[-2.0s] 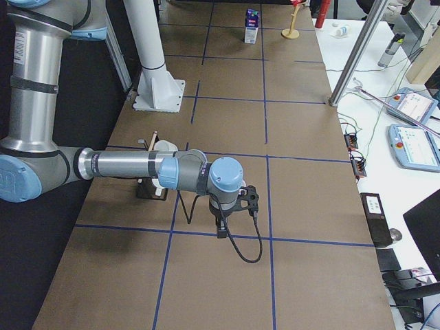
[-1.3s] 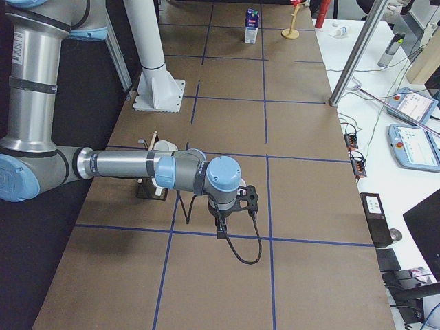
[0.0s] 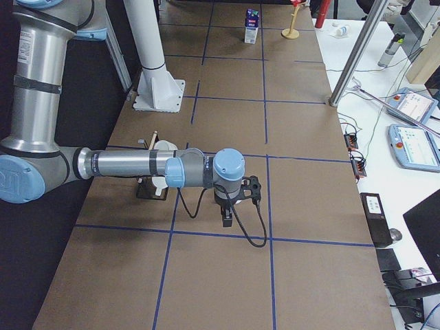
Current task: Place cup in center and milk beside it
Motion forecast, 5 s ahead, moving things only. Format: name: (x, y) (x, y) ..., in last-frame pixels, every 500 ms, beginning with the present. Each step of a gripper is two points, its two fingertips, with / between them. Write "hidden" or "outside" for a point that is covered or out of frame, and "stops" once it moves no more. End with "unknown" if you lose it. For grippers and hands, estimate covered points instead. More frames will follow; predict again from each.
white cup with dark handle: (234, 191) (234, 191) (234, 191) (234, 191) (237, 173) (242, 142) (246, 111) (251, 101) (256, 98) stops
robot's right gripper: (224, 198)/(226, 221) (229, 191)/(231, 212) (232, 191)/(235, 211) (233, 194)/(236, 212) (234, 195)/(235, 201) (240, 158)/(241, 159) (245, 113)/(245, 114) (252, 103)/(252, 104) (254, 101)/(253, 102) (254, 96)/(251, 102) (260, 89)/(254, 102)

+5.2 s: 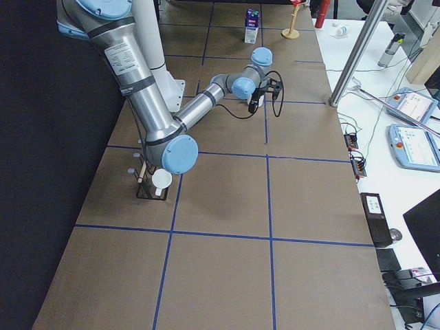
blue and white milk carton: (252, 26) (252, 26) (252, 26) (252, 26) (253, 28) (254, 31) (255, 35) (255, 61) (256, 73) (257, 78) (257, 78)
robot's left gripper: outside/(244, 3) (256, 6)/(254, 10) (257, 10)/(255, 16) (255, 15)/(253, 21) (254, 18)/(252, 23) (256, 15)/(256, 18) (257, 26)/(257, 29) (257, 52)/(257, 56) (259, 67)/(259, 71) (258, 70)/(259, 74) (259, 64)/(259, 72)
robot's right gripper: (258, 99)/(252, 113) (250, 114)/(246, 129) (250, 116)/(246, 131) (249, 116)/(245, 131) (248, 116)/(244, 131) (248, 116)/(244, 130) (241, 126)/(238, 142) (236, 139)/(233, 155) stops

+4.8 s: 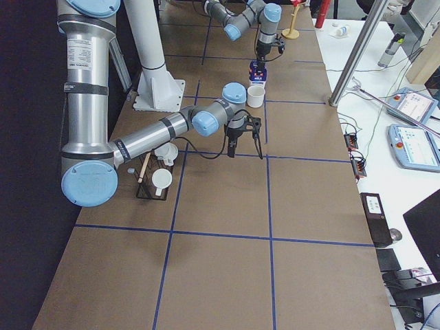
robot's left gripper: (259, 67)/(259, 74) (260, 52)/(260, 60) (257, 34)/(256, 42) (253, 7)/(249, 15) outside/(245, 1) outside stops
robot's right gripper: (235, 140)/(232, 156) (235, 140)/(232, 156) (235, 142)/(232, 158) (236, 158)/(235, 177) (231, 186)/(233, 209) (227, 196)/(231, 220) stops

